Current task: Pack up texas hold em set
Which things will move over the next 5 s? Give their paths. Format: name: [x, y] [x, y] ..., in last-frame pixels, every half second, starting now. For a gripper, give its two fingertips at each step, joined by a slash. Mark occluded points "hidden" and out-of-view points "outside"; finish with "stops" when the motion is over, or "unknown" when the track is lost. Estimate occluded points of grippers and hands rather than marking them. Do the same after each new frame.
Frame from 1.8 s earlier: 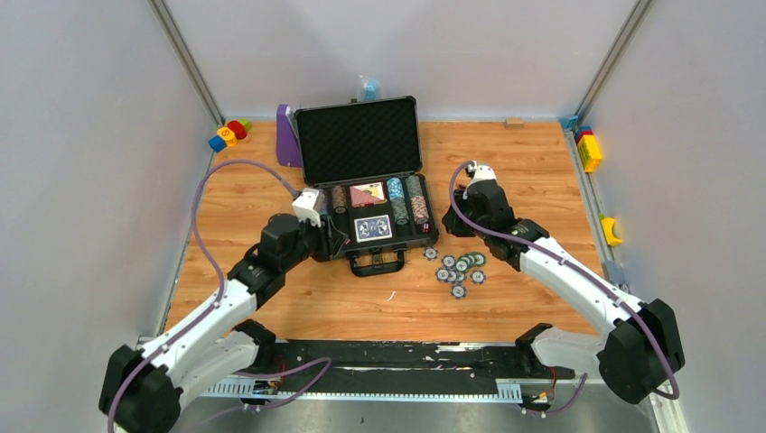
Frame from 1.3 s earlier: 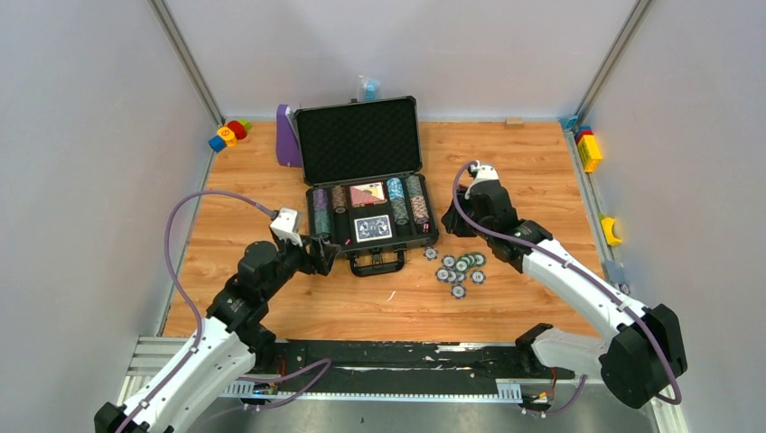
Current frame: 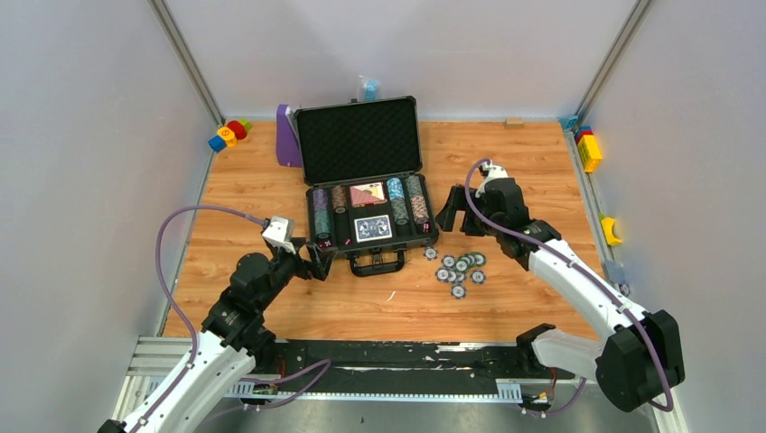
robot's right gripper: [437, 218]/[466, 221] [433, 218]/[461, 220] [432, 218]/[460, 220] [432, 217]/[460, 220] [433, 217]/[461, 219] [433, 216]/[461, 219] [433, 216]/[461, 219] [433, 216]/[461, 219] [432, 217]/[459, 220] [425, 218]/[451, 221] [414, 227]/[437, 232]

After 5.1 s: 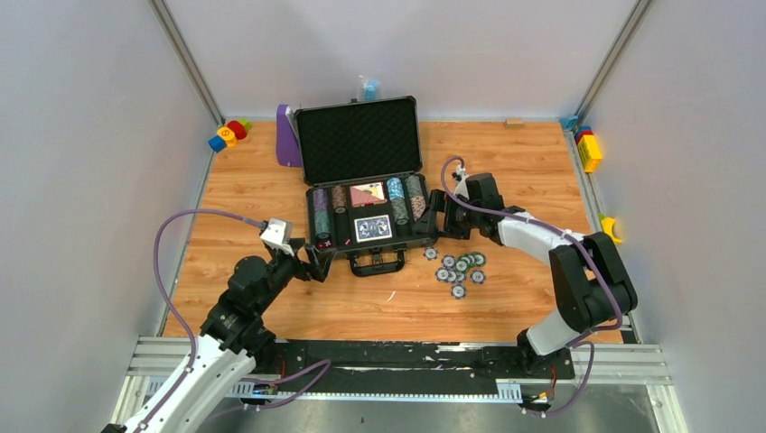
robot's right gripper: [413, 228]/[436, 233] [440, 194]/[467, 203] [458, 183]/[487, 193] [460, 178]/[487, 193] [460, 172]/[486, 188] [455, 173]/[481, 189] [450, 179]/[476, 193] [451, 184]/[477, 197] [456, 179]/[480, 195] stops

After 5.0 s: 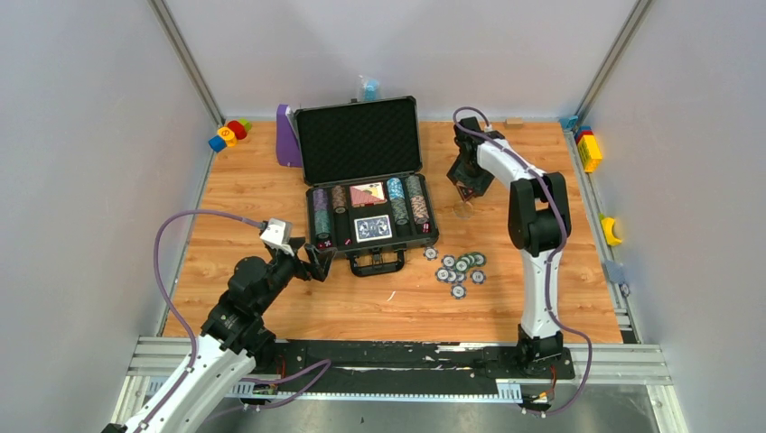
dark triangular all-in marker: [467, 191] [435, 176] [390, 188] [375, 195] stops
robot's right gripper: [458, 184]/[475, 193] [426, 167]/[445, 173] [368, 187]/[388, 184] [371, 180]/[402, 175] [425, 187]/[457, 187] [450, 204]/[482, 209] [448, 212]/[479, 217] [448, 204]/[476, 209] [454, 206]/[477, 210] [457, 208]/[475, 210] [458, 190]/[477, 193]

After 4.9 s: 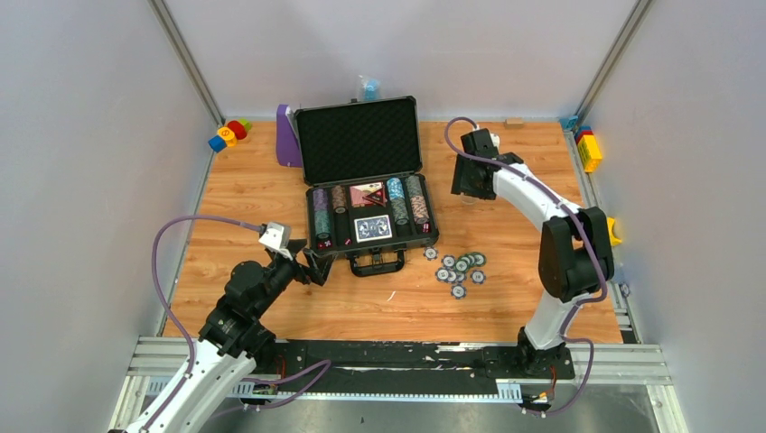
clear round dealer button: [468, 197] [449, 199] [408, 213] [378, 224] stops
robot's right gripper: [459, 192]/[478, 195] [446, 191]/[465, 193] [395, 204]/[413, 200] [363, 219]/[391, 209] [383, 217]/[414, 206] [415, 222]/[448, 215] [437, 238]/[471, 242] [455, 254]/[486, 267] [468, 253]/[494, 268] [457, 252]/[481, 266] [453, 254]/[473, 267]

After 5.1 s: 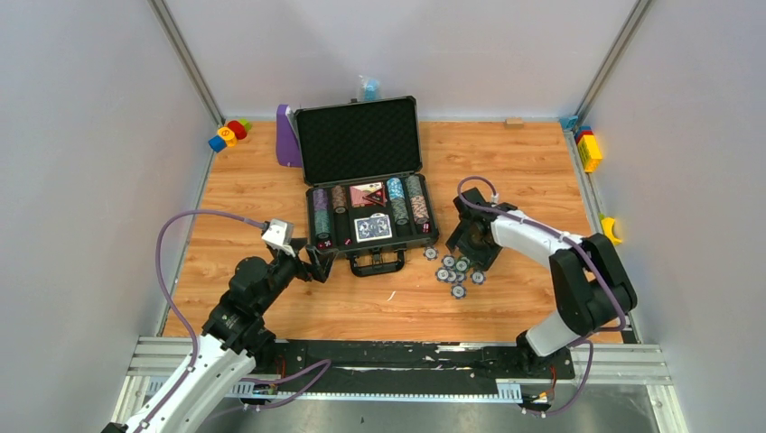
green poker chip: [469, 260] [469, 260] [469, 259] [469, 253] [467, 243] [456, 236] [440, 231] [422, 225] [403, 220] hidden hidden
robot's right gripper: [454, 253]/[474, 266] [458, 255]/[474, 265] [463, 258]/[474, 265] [467, 248]/[478, 255] [464, 236]/[475, 243] [451, 230]/[463, 235] [436, 228]/[448, 232] [418, 221]/[429, 224] [398, 214]/[410, 215] [396, 219]/[408, 218] [391, 220]/[411, 219]

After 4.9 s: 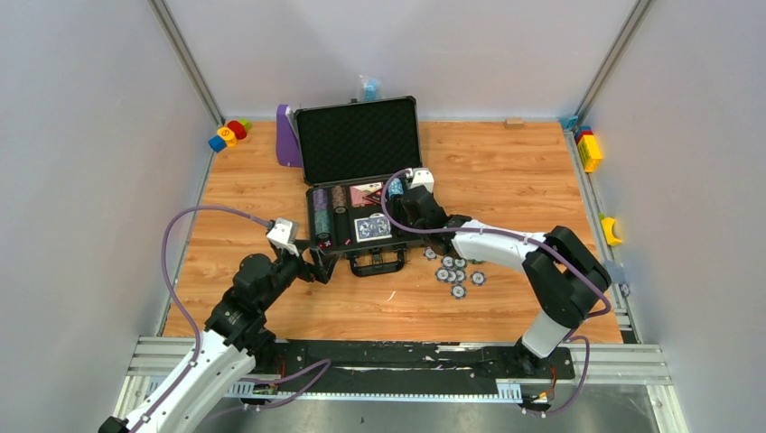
robot's right gripper: [392, 220]/[410, 219] [393, 221]/[414, 219] [409, 229]/[432, 228] [442, 236]/[467, 240] [467, 240]/[489, 252] [465, 244]/[484, 257] [457, 251]/[474, 264] [451, 248]/[470, 262] [453, 254]/[469, 266] stops

